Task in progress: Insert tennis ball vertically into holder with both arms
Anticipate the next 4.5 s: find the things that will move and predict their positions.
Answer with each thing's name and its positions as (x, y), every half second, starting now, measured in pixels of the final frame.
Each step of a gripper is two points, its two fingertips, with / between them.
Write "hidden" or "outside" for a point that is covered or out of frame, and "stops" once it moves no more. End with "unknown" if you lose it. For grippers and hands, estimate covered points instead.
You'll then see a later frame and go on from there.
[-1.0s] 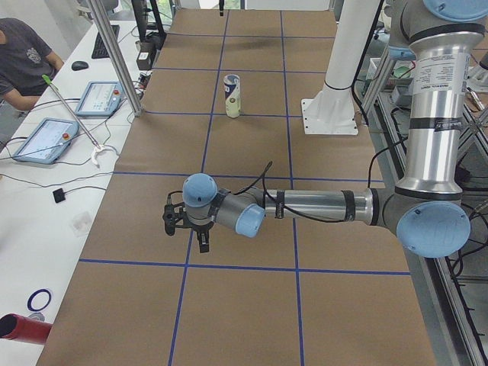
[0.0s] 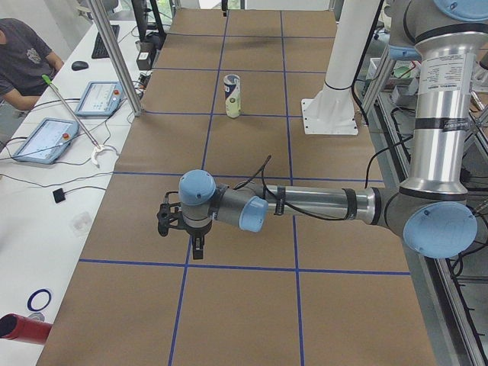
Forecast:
robot's left gripper: (199, 255)/(200, 228) (209, 263)/(209, 237) (219, 266)/(218, 240) (218, 263)/(221, 237) (226, 272)/(228, 245) (223, 268)/(224, 241) (221, 264)/(221, 237) (221, 264)/(221, 237) (218, 261)/(220, 235) (217, 261)/(218, 234)

